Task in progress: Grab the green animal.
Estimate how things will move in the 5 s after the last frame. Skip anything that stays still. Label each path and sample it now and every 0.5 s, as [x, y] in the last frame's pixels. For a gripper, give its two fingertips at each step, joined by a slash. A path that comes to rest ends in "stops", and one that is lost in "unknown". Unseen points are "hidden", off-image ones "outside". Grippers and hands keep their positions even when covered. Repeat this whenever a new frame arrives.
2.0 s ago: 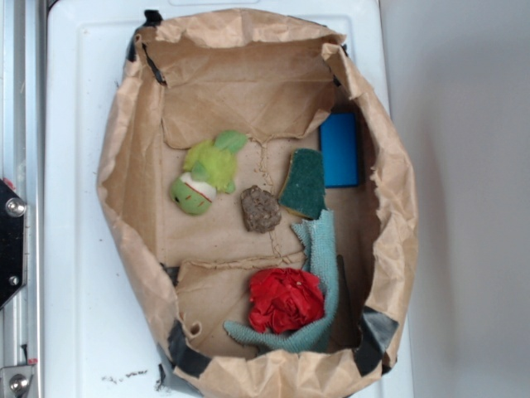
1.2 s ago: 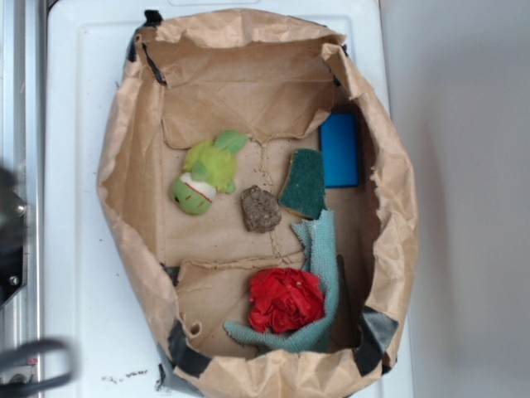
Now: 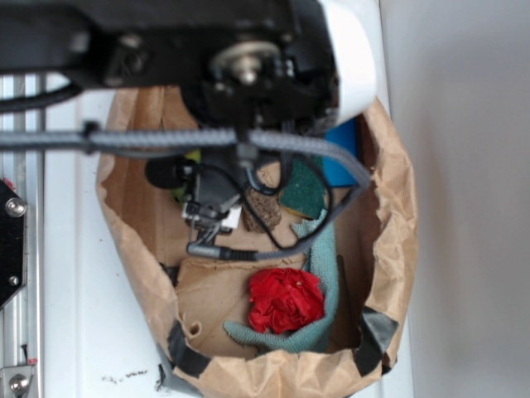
robot's right gripper: [267, 104]/[243, 196] [269, 104]/[245, 194] [266, 109]/[243, 195] [260, 137]/[236, 211] [259, 143]/[237, 215] [256, 143]/[236, 214] [239, 133]/[244, 206] [233, 138]/[244, 210] [223, 164]/[231, 234] [186, 182]/[192, 240] [227, 182]/[229, 227]

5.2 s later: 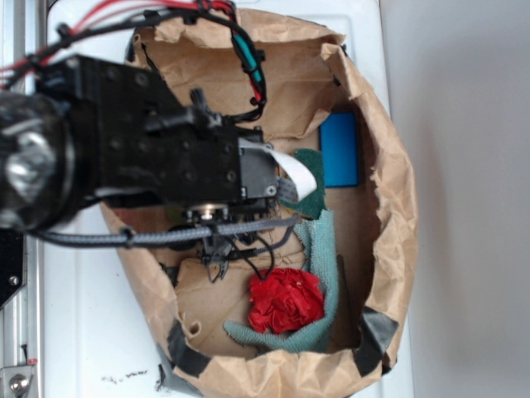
green plush animal: [204, 182] hidden hidden [196, 165] [192, 177] hidden [204, 179] [206, 181] [204, 182] [200, 182] [200, 182]
brown rock: hidden [264, 210] [262, 210] [261, 209] [261, 209] [261, 209] [261, 210] [261, 216] [260, 223] hidden hidden
robot's right gripper: [234, 184]/[235, 220] [233, 181]/[233, 204] [244, 170]/[245, 195] [236, 140]/[239, 181] [226, 133]/[230, 215] [223, 160]/[227, 239] [236, 193]/[238, 266] [237, 214]/[235, 280] [223, 225]/[222, 262] [211, 197]/[210, 265] [257, 133]/[269, 210]

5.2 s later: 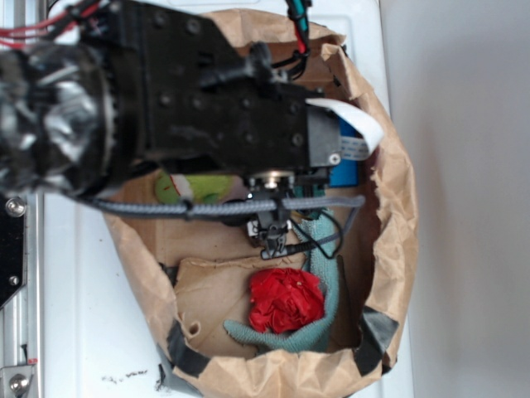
green plush animal: [200, 182] [200, 182] [200, 182] [200, 182] [200, 182] [200, 184] [203, 189] [196, 192] [183, 192] [234, 165] [253, 153]
robot's right gripper: [267, 126]/[280, 202] [264, 118]/[274, 192] [228, 131]/[227, 207] [223, 128]/[224, 205] [218, 150]/[219, 222] [208, 171]/[207, 241] [210, 180]/[210, 231] [206, 180]/[207, 228] [207, 164]/[208, 218] [248, 130]/[253, 191] [254, 116]/[260, 181]

